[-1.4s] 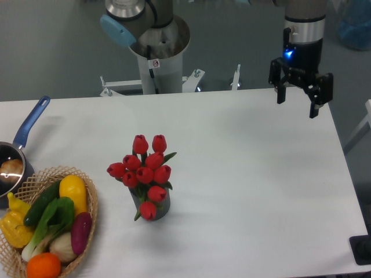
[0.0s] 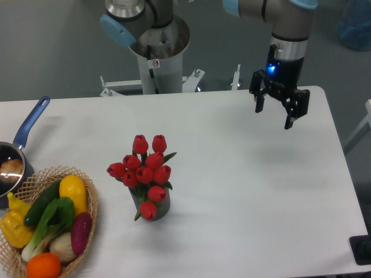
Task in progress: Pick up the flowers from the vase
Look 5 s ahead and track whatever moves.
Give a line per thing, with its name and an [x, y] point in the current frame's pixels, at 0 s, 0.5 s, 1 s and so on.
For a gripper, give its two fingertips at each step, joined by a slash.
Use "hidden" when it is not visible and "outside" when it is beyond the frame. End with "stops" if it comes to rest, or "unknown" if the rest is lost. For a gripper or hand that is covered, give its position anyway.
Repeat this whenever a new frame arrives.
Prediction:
gripper: [287, 127]/[260, 112] [275, 132]/[249, 116] [246, 142]/[221, 124] [220, 153]/[193, 132] [198, 160]/[170, 137] [179, 168]/[154, 143] [173, 174]/[149, 147] [174, 178]/[150, 151] [169, 180]/[146, 153] [163, 182]/[140, 154] [159, 183]/[136, 155]

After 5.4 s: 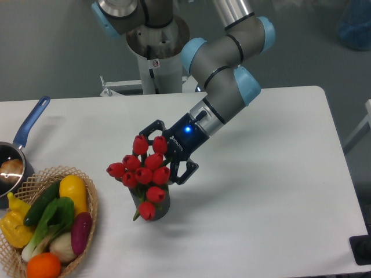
red tulip bouquet: [143, 176] [141, 174] [139, 173] [138, 173] [138, 173] [138, 172] [138, 168] [139, 160] [139, 153] [138, 148] [141, 143]
gripper: [157, 186]/[135, 158] [157, 188]/[136, 159] [152, 187]/[134, 163] [149, 185]/[135, 167] [148, 184]/[136, 168] [148, 183]/[136, 167] [148, 180]/[136, 164] [151, 174]/[137, 157] [149, 166]/[134, 149] [149, 163]/[134, 145] [151, 159]/[135, 140]

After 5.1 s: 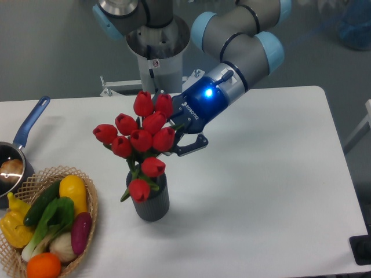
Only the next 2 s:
red tulip bouquet: [141, 142] [149, 135] [166, 134] [189, 134] [211, 133]
gripper: [151, 158]/[135, 139] [159, 150]/[142, 130] [169, 148]/[151, 127] [198, 144]/[181, 127] [224, 143]/[207, 127]

